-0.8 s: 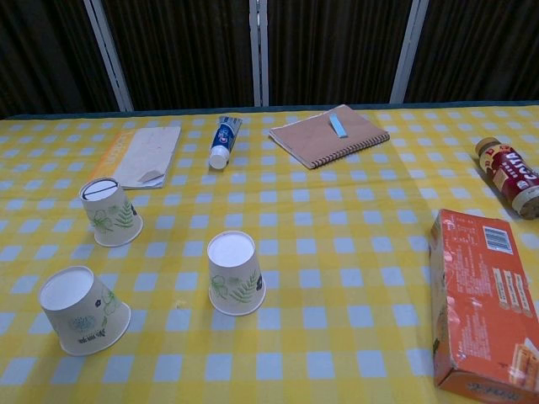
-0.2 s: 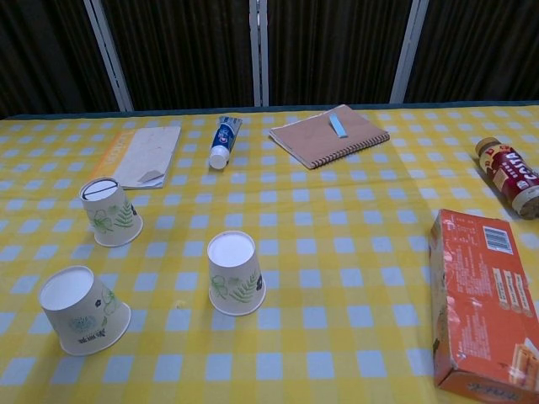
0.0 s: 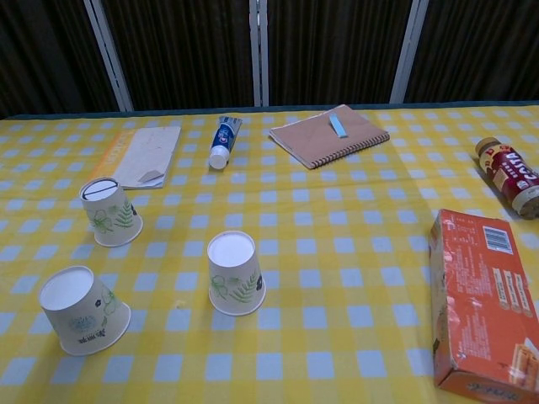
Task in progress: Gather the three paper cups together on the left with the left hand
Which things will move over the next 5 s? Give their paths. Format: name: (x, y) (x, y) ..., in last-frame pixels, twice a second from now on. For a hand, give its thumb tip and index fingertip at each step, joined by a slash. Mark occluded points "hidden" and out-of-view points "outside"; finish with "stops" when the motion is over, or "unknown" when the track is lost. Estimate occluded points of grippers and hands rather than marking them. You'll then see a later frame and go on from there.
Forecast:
white paper cup with blue flower print: (85, 311) (85, 311) (85, 311) (95, 307) (96, 304) (67, 264) (39, 221) (34, 196) (52, 198) (67, 204) (79, 210)
white paper cup with black-marked base: (111, 213) (111, 213) (111, 213) (111, 213) (111, 213) (111, 213) (111, 213) (111, 213) (111, 213) (121, 213) (128, 214)
left robot hand: outside outside (0, 295)/(67, 217) (49, 307)/(109, 238) (66, 309)/(109, 262) (39, 270)/(75, 229) (11, 227)/(43, 189) (9, 200)/(36, 165) (33, 200)/(58, 167) (42, 211)/(76, 154) (52, 216)/(96, 139)

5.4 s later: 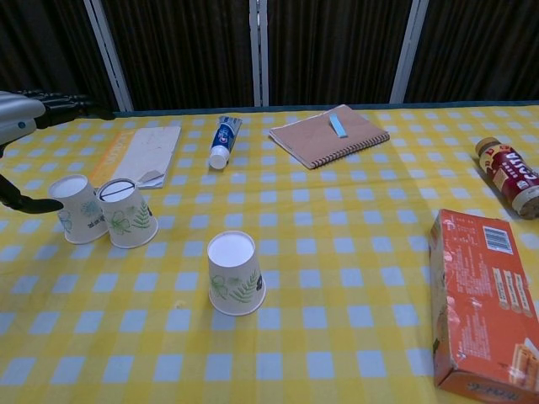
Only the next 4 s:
white paper cup with green leaf print: (236, 274) (236, 274) (236, 274) (227, 281) (191, 231) (87, 151) (72, 162) stops
left robot hand: (62, 205)/(114, 117) (136, 255)/(205, 185) (183, 270)/(249, 206) (205, 279)/(241, 249) (168, 231)/(201, 200) (62, 152)/(94, 120) (48, 163)/(77, 133) (44, 164)/(76, 133) (41, 162)/(89, 93)

